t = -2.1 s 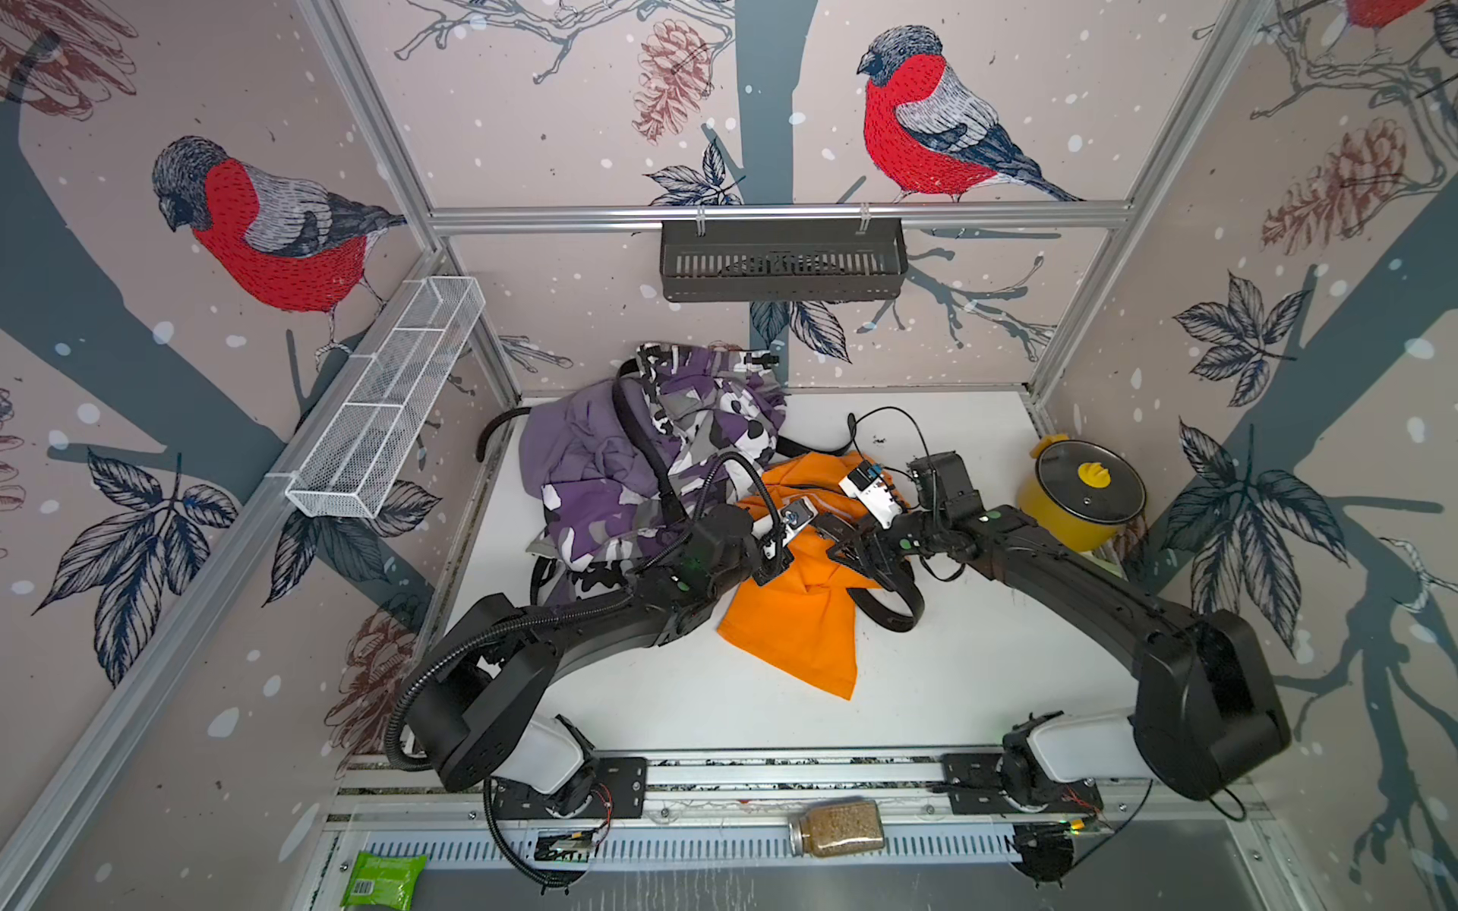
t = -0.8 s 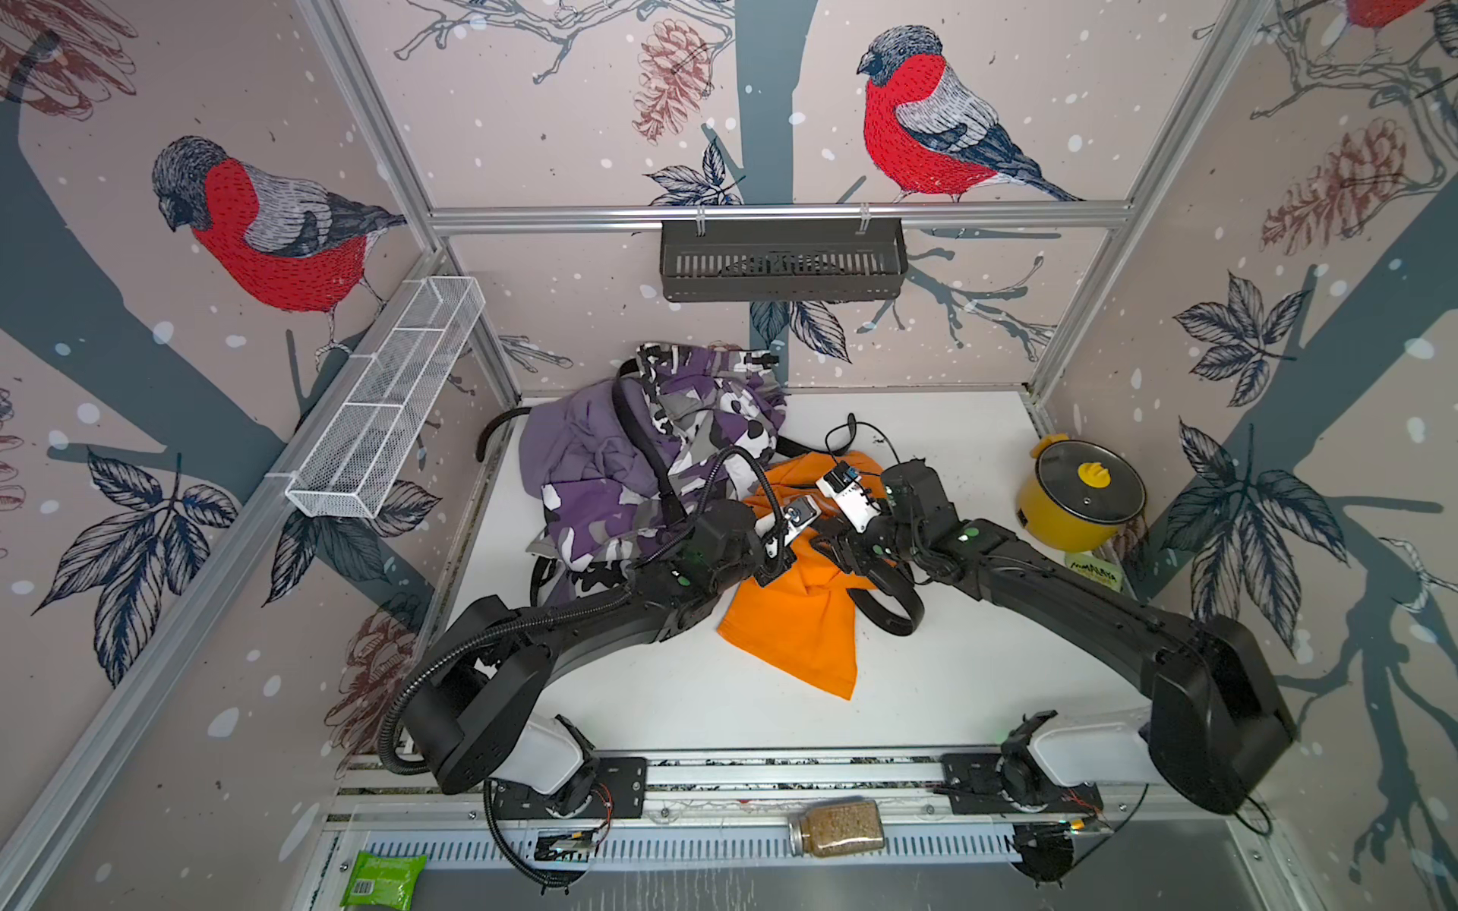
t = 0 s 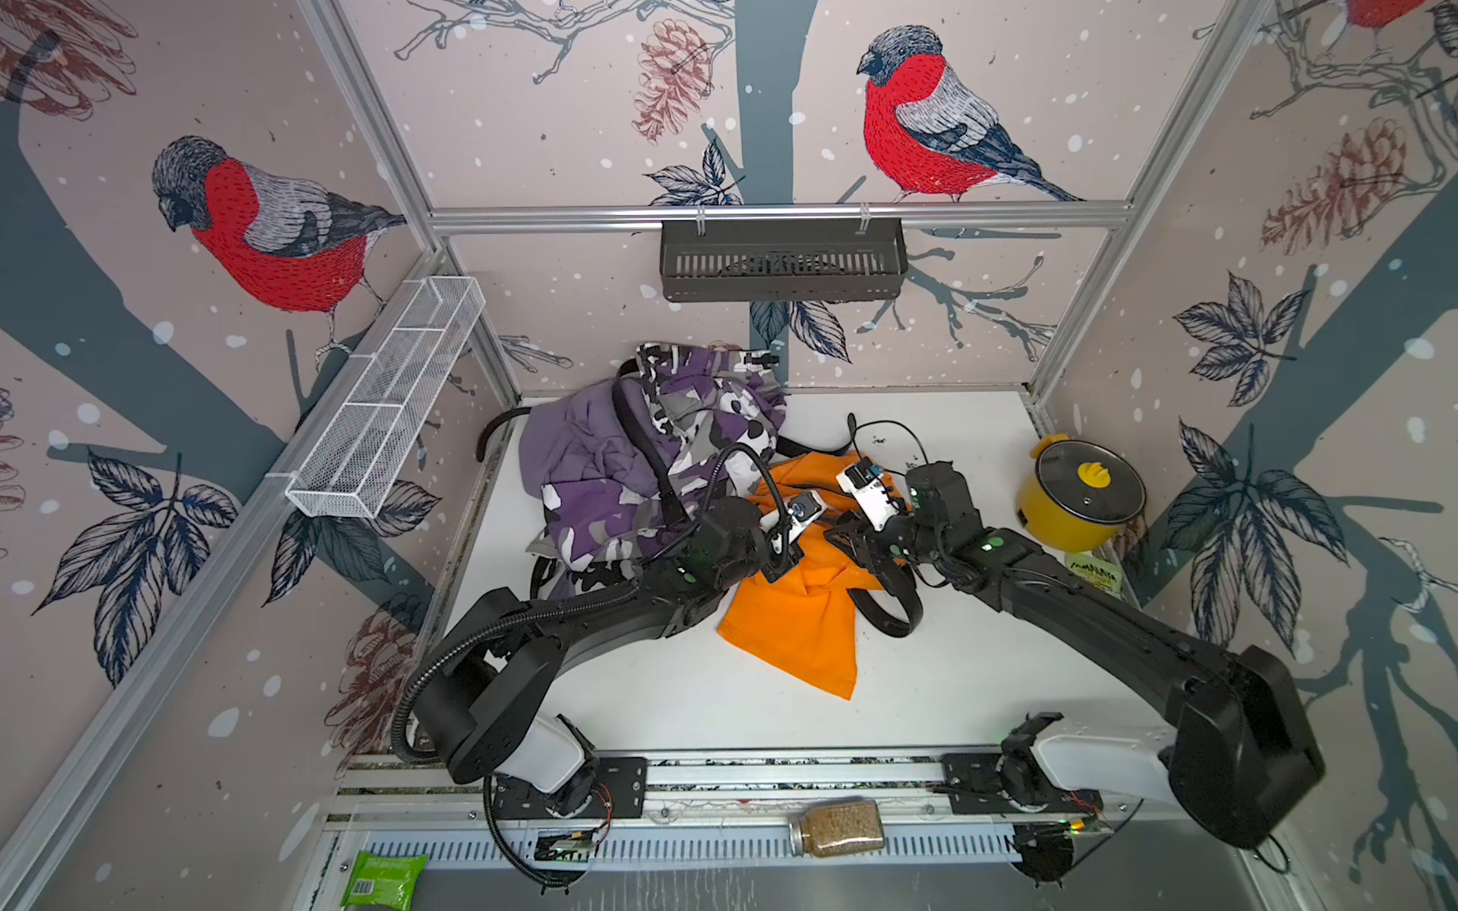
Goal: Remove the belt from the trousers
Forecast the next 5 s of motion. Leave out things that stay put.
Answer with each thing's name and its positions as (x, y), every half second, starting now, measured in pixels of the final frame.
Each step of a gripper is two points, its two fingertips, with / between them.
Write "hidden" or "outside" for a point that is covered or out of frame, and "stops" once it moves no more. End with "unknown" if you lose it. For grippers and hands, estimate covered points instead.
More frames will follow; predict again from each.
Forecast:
black belt: (863, 549) (855, 529) (846, 514) (837, 506) stops
left gripper: (806, 547)/(795, 563) (784, 527)/(772, 547) (760, 510)/(750, 532) (736, 497)/(730, 520) (720, 490)/(715, 513) (732, 490)/(724, 527) (811, 491)/(794, 523) (861, 501)/(852, 519) (833, 488)/(824, 506) (807, 479)/(798, 497) (799, 477)/(790, 496)
right gripper: (827, 526)/(825, 540) (844, 520)/(842, 534) (856, 518)/(854, 532) stops

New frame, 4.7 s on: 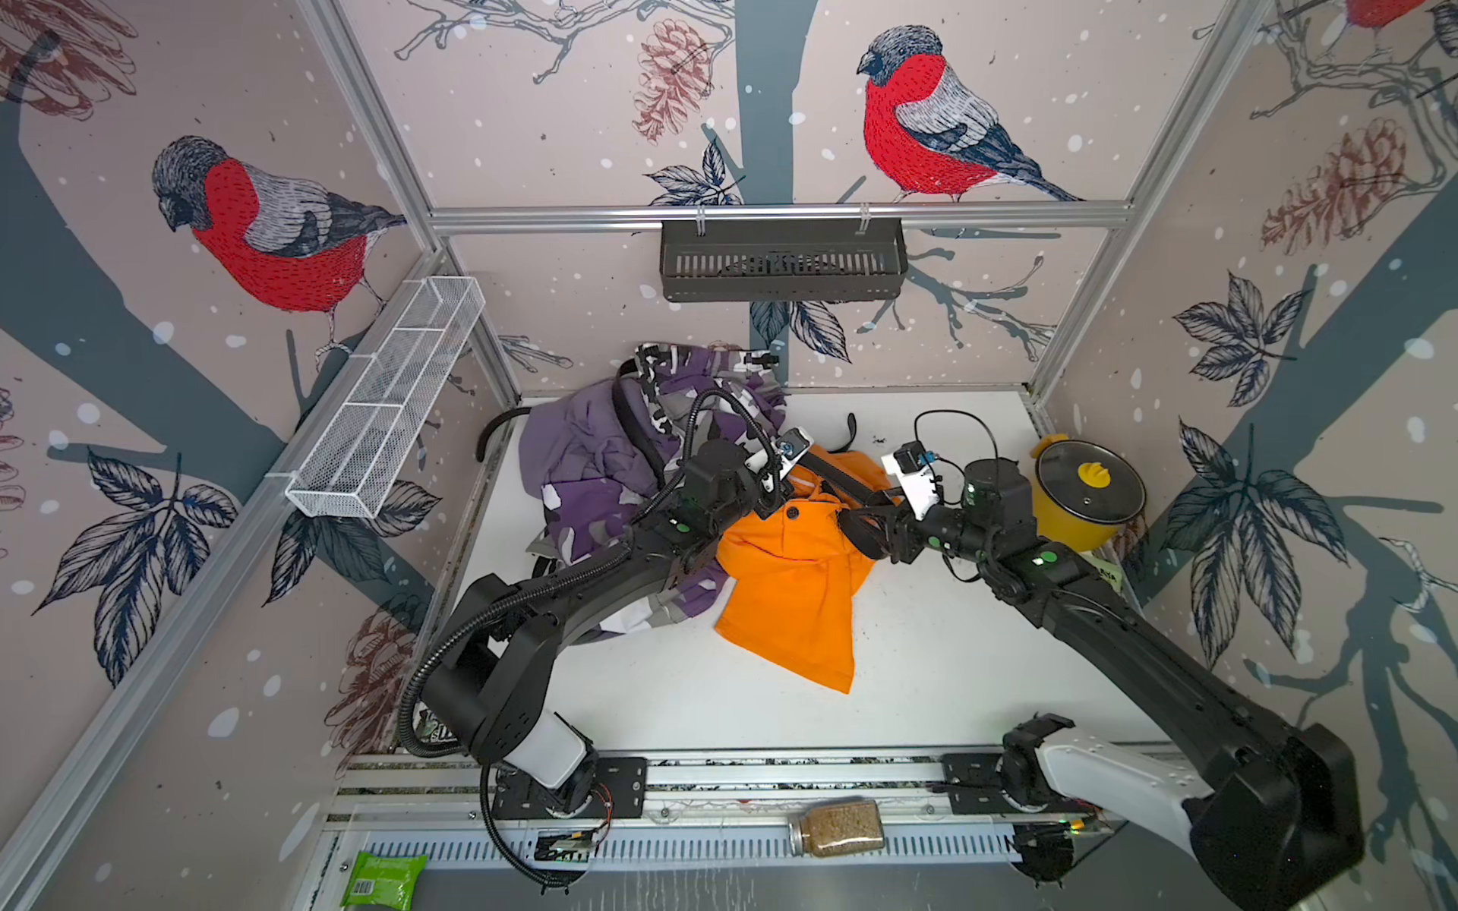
black belt: (843, 494) (843, 501) (842, 505) (841, 509) (841, 512) (834, 516) (827, 519) stops
left gripper: (797, 476)/(788, 494) (800, 478)/(791, 496) (803, 479)/(794, 497) (807, 480)/(797, 498) (811, 481)/(800, 499) (805, 482)/(794, 502) (800, 483)/(788, 506) (799, 484)/(787, 506) (796, 489)/(784, 510) (786, 508)/(774, 532) (787, 523)/(774, 547)
right gripper: (859, 515)/(857, 528) (854, 524)/(852, 537) (858, 530)/(857, 544) (862, 536)/(861, 550) (866, 542)/(866, 556) (845, 540)/(846, 553) (825, 537)/(827, 551) (832, 529)/(833, 543) (844, 525)/(844, 538) (838, 528)/(838, 542) (834, 531)/(834, 545)

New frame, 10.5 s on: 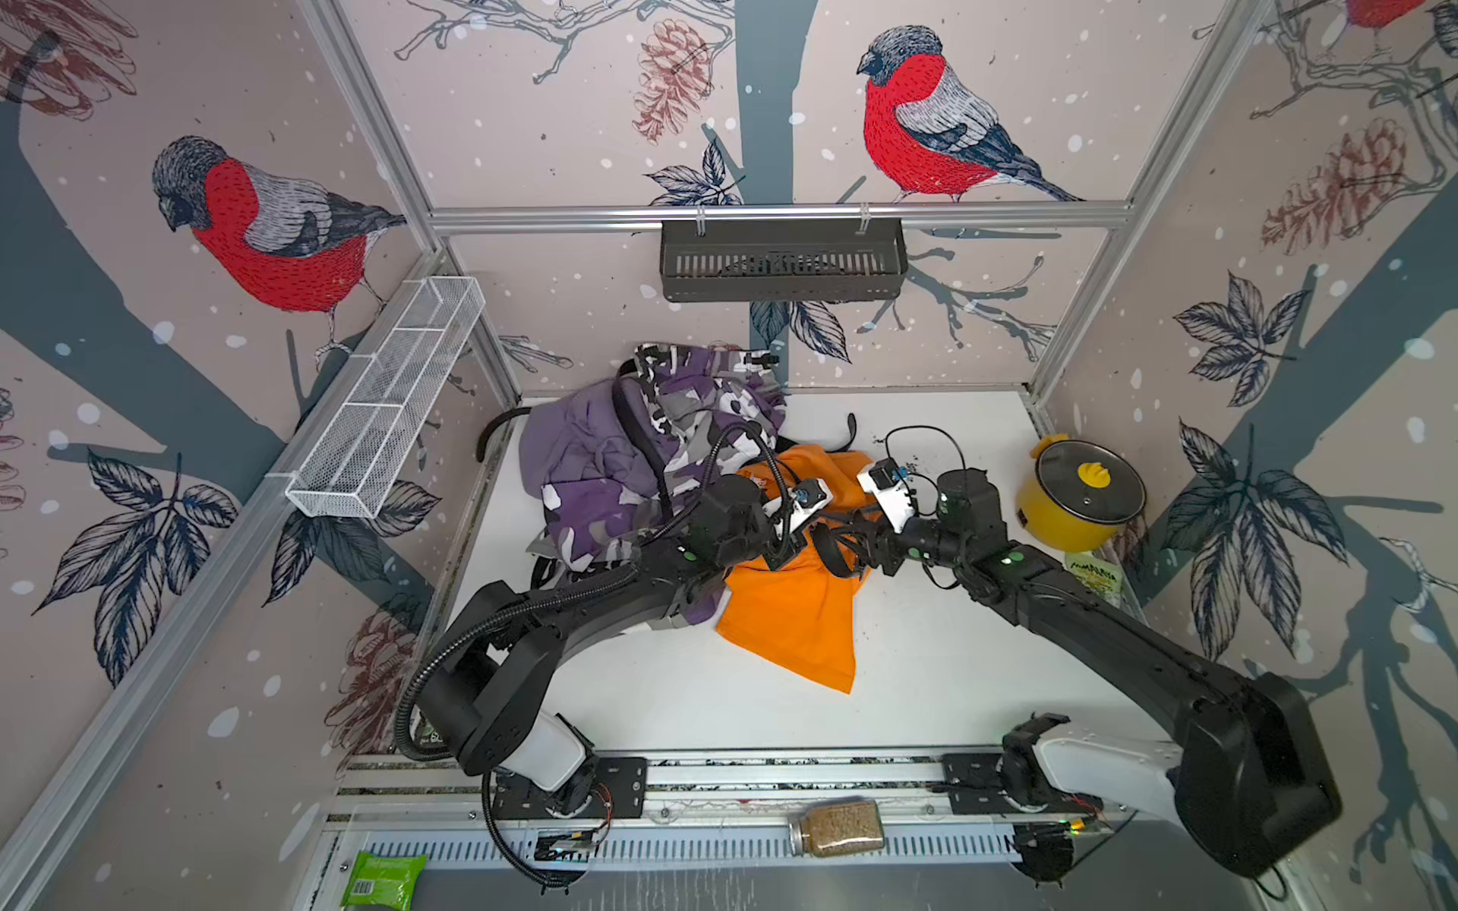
left gripper: (813, 531)/(802, 549) (824, 546)/(811, 562) (833, 559)/(820, 573) (831, 558)/(818, 572) (817, 541)/(803, 557) (820, 546)/(806, 562) (819, 545)/(806, 561) (818, 543)/(805, 559) stops

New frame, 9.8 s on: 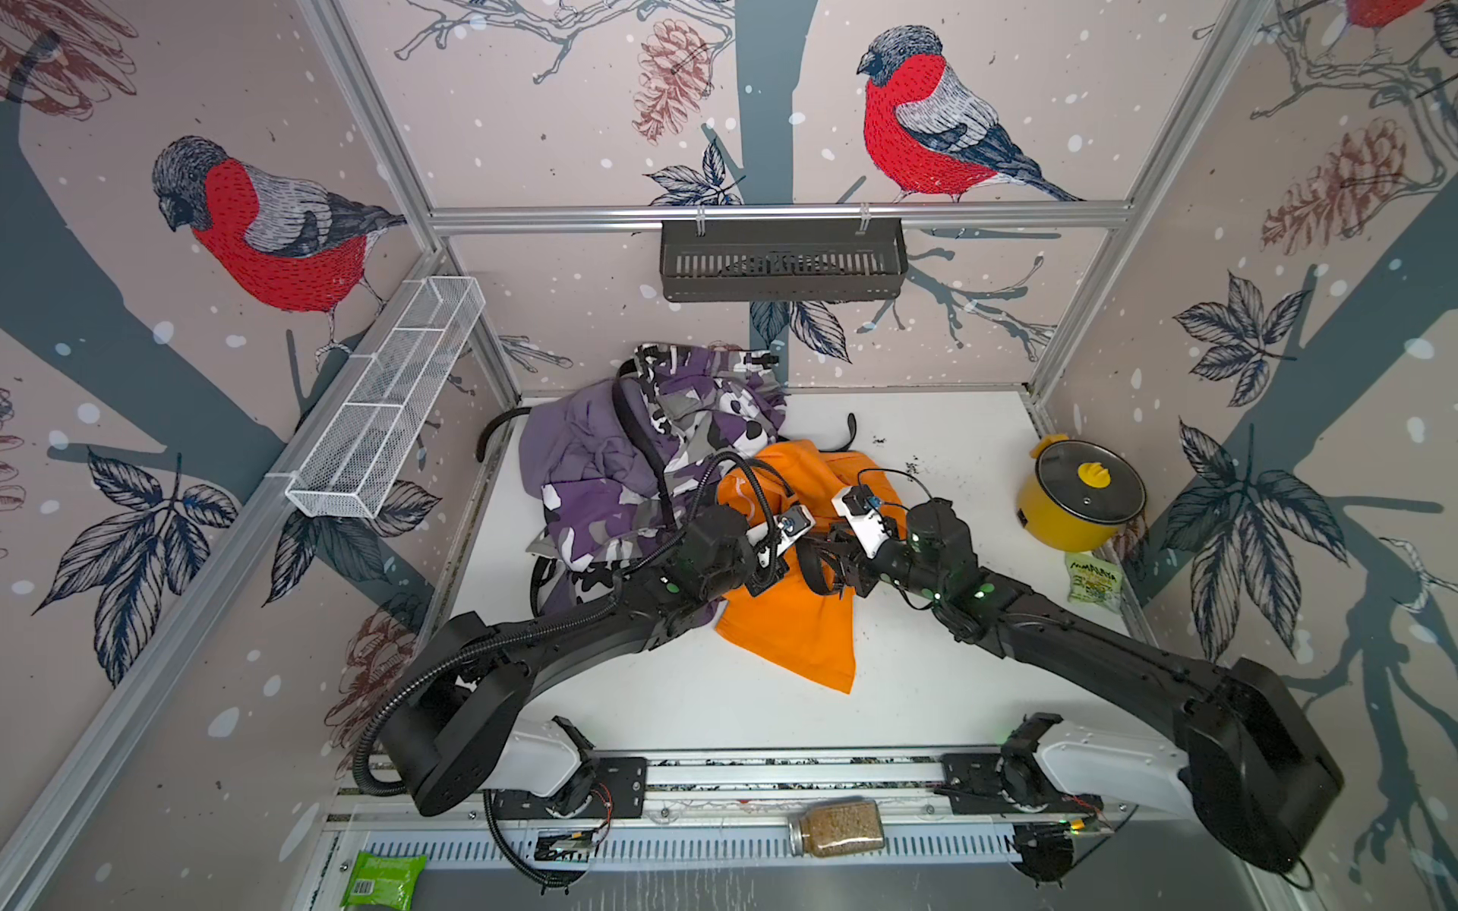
black belt: (809, 542) (806, 549) (806, 558) (803, 555) (800, 550) (795, 546) (790, 542) (785, 538) (789, 532) (796, 525) (841, 474)
left gripper: (793, 547)/(784, 567) (788, 556)/(779, 576) (807, 571)/(794, 589) (776, 545)/(766, 563) (753, 534)/(744, 554) (748, 533)/(739, 553) (745, 533)/(736, 553) (743, 533)/(734, 553) (723, 522)/(713, 543) (723, 501)/(714, 523) (810, 518)/(776, 512)
right gripper: (822, 542)/(822, 556) (818, 551)/(818, 565) (812, 561)/(812, 574) (813, 559)/(813, 573) (812, 551)/(812, 564) (802, 554)/(801, 568) (791, 561)/(789, 575) (779, 568)/(777, 582) (806, 562)/(806, 576) (828, 537)/(828, 550) (848, 456)/(848, 471)

